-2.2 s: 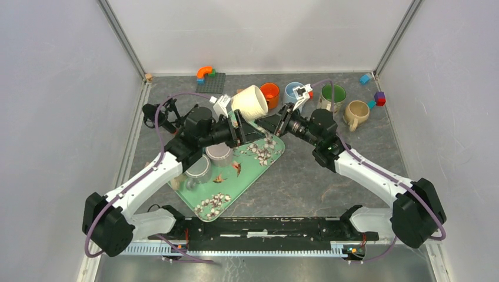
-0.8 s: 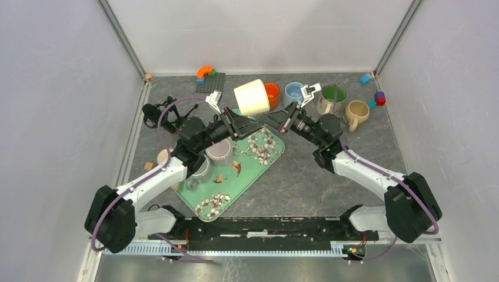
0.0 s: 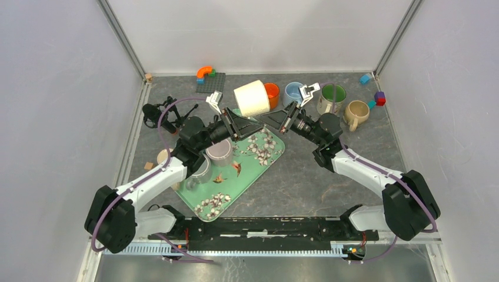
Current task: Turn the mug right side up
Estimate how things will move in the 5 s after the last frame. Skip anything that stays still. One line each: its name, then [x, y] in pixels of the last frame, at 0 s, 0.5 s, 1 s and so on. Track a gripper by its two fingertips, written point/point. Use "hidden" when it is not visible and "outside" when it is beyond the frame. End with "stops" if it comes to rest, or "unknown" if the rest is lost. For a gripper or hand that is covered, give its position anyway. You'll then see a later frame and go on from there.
cream mug: [252, 99] [252, 100] [251, 102] [249, 104] [255, 105] [276, 107] [285, 122] stops
robot's left gripper: [263, 126]/[264, 124] [263, 128]/[263, 126] [261, 128]/[262, 127] [258, 128]/[259, 127] [257, 125]/[260, 124] [274, 128]/[278, 128] [284, 129]/[287, 129] [284, 125]/[287, 125] [286, 128]/[290, 129] [286, 134]/[290, 135] [279, 135]/[293, 137]
robot's right gripper: [257, 117]/[257, 117] [256, 118]/[257, 118] [257, 120]/[257, 120] [257, 123]/[263, 120] [279, 121]/[295, 118] [307, 115]/[330, 114] [313, 115]/[337, 113] [311, 116]/[335, 114] [308, 118]/[331, 115] [305, 120]/[328, 117] [304, 121]/[327, 117]

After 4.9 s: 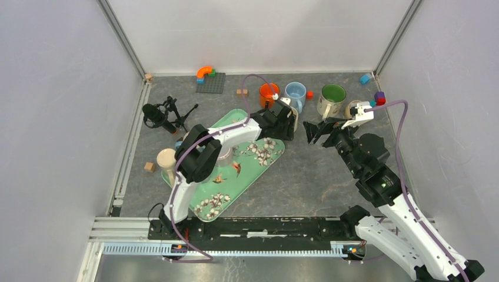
mauve mug: [220, 153] [220, 153] [220, 153] [220, 153] [221, 152] [228, 147] [234, 145] [234, 145] [234, 146] [237, 151] [245, 154]
robot's left gripper: [279, 135]/[292, 137] [266, 124]/[286, 126] [232, 138]/[254, 140] [207, 150]/[229, 149] [206, 152]/[227, 149] [219, 153]/[239, 151] [234, 149]/[255, 149] [220, 126]/[240, 123] [224, 133]/[244, 130] [226, 143]/[245, 139] [234, 153]/[253, 150]
robot's right gripper: [304, 121]/[327, 117] [302, 123]/[325, 119] [285, 134]/[306, 129] [278, 140]/[297, 134] [278, 140]/[297, 134] [278, 142]/[297, 135] [278, 142]/[297, 135] stops

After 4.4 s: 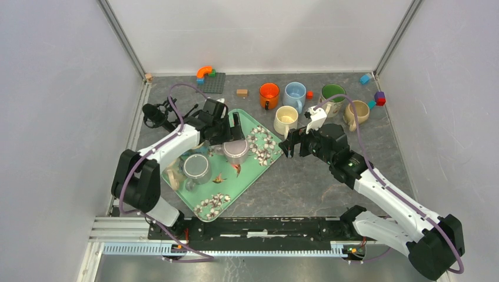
mauve mug: [235, 150] [244, 154] [252, 157] [253, 158] [254, 154] [253, 149] [253, 147] [252, 145] [251, 144] [250, 144] [256, 147]
robot's left gripper: [225, 142]/[244, 138] [233, 151]/[252, 148] [240, 163]/[259, 163] [240, 169]/[252, 171] [244, 167]/[252, 169] [243, 162]/[250, 164] [242, 159]/[248, 160] [241, 156]/[248, 157] [244, 154]/[246, 154] [243, 149]/[245, 149] [251, 144]/[254, 144]
robot's right gripper: [280, 144]/[299, 136] [280, 145]/[299, 138] [281, 149]/[300, 142] [281, 149]/[300, 142] [281, 151]/[300, 144] [281, 151]/[300, 144] [281, 151]/[300, 144] [281, 152]/[300, 144] [281, 152]/[299, 145] [276, 155]/[293, 149] [271, 158]/[286, 153]

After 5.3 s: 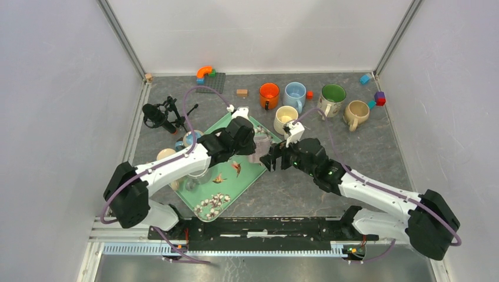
mauve mug: [260, 149] [260, 147] [262, 146] [268, 143] [271, 141] hidden [294, 165] [300, 170] [305, 176] [303, 172] [303, 165]
robot's left gripper: [252, 145]/[254, 145] [250, 144]/[253, 144] [252, 145]/[254, 144] [254, 141]/[256, 140] [250, 137]/[264, 130] [243, 129]/[259, 119] [245, 142]/[260, 133] [245, 151]/[260, 143] [243, 153]/[258, 146] stops
robot's right gripper: [261, 158]/[277, 149] [252, 161]/[268, 149] [250, 157]/[264, 146] [257, 150]/[258, 149] [266, 148]/[268, 146] [274, 151]/[276, 148] [290, 164]/[292, 161] [293, 168]/[295, 165] [297, 173]/[300, 170] [287, 166]/[289, 164] [289, 156]/[291, 153]

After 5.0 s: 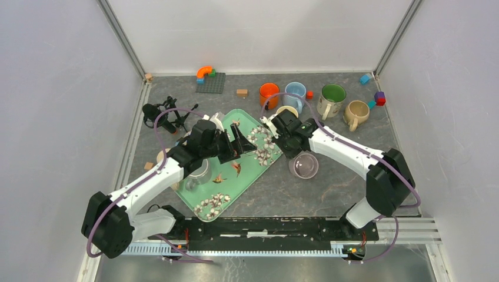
mauve mug: [303, 164] [305, 161] [307, 157] [306, 155] [306, 155] [308, 152] [312, 146] [320, 135] [322, 130] hidden hidden
robot's left gripper: [240, 155]/[255, 148] [240, 155]/[255, 148] [239, 157]/[254, 149] [238, 157]/[253, 150] [237, 157]/[253, 150] [236, 154]/[252, 147] [235, 155]/[251, 148] [235, 154]/[251, 148] [232, 154]/[248, 148] [217, 157]/[235, 150] [192, 164]/[211, 154]
robot's right gripper: [289, 155]/[292, 153] [295, 145]/[298, 143] [296, 141]/[299, 139] [295, 138]/[301, 135] [286, 136]/[300, 129] [281, 179]/[297, 170] [288, 168]/[306, 160] [296, 154]/[314, 147] [297, 146]/[315, 140] [294, 147]/[313, 140] [288, 144]/[308, 137]

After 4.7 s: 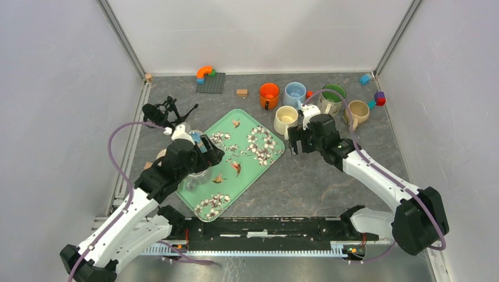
grey mug: [197, 170] [197, 170] [197, 170] [201, 168] hidden [214, 161] [215, 160] [216, 159] [224, 156] [235, 153] [244, 150]
robot's left gripper: [204, 159]/[222, 152] [186, 170]/[204, 159] [184, 180]/[202, 167] [191, 176]/[209, 164] [202, 176]/[221, 167] [212, 176]/[230, 171] [212, 173]/[221, 171] [214, 173]/[218, 172] [223, 167]/[226, 166] [234, 161]/[237, 159] [240, 148]/[242, 145]
robot's right gripper: [290, 145]/[310, 138] [287, 145]/[306, 138] [286, 144]/[305, 137] [286, 144]/[305, 137] [286, 144]/[305, 136] [287, 147]/[306, 140] [282, 147]/[300, 141] [280, 150]/[297, 144] [277, 151]/[293, 146] [276, 153]/[290, 149] [272, 154]/[287, 150]

